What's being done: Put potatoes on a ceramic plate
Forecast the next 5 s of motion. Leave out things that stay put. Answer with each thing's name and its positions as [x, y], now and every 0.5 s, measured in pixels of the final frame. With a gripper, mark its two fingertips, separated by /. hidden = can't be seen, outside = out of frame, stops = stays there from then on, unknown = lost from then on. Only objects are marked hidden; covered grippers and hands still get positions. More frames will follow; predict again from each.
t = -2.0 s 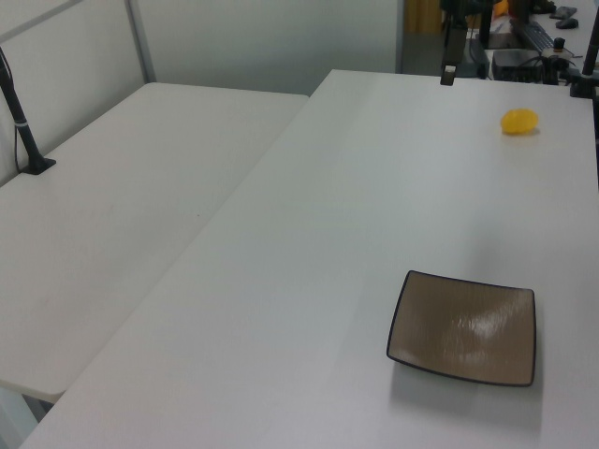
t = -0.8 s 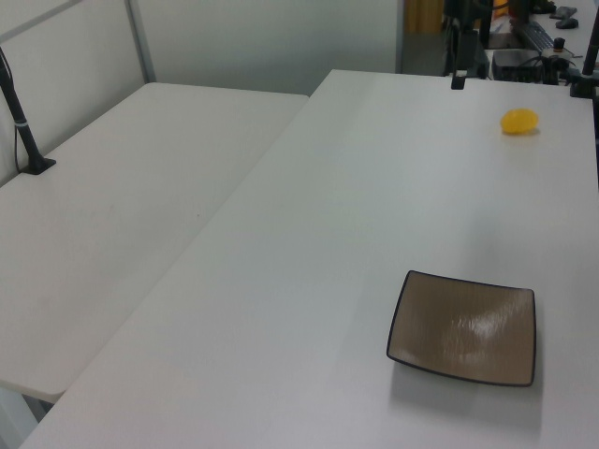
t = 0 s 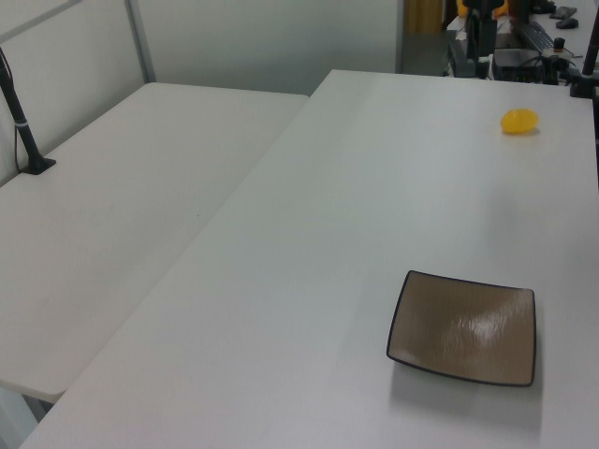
yellow potato: [519, 122] [519, 122] [519, 122] [519, 122] [519, 122] [519, 122] [519, 122] [521, 122] [523, 114] [521, 83] [507, 71]
gripper: [472, 62]/[480, 77] [489, 48]/[490, 65] [504, 49]/[507, 67] [504, 72]/[510, 92] [509, 93]/[517, 113] [514, 105]/[524, 126] [515, 112]/[525, 132] [517, 117]/[524, 131] [518, 108]/[525, 122] [517, 77]/[524, 91] [504, 67]/[510, 78]

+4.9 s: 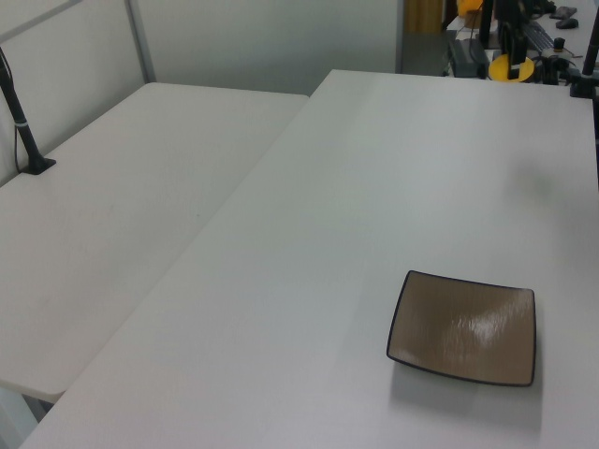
yellow potato: [511, 68] [491, 82] [481, 117] [483, 180] [470, 253] [457, 309] [453, 329] stops
gripper: [507, 69]/[513, 80] [487, 82]/[493, 93] [476, 114]/[479, 127] [487, 172]/[490, 189] [465, 249]/[463, 270] [453, 307]/[449, 330] [454, 311]/[449, 346] [444, 275]/[437, 308] [451, 164]/[434, 190] [460, 103]/[439, 123] [456, 79]/[443, 96]

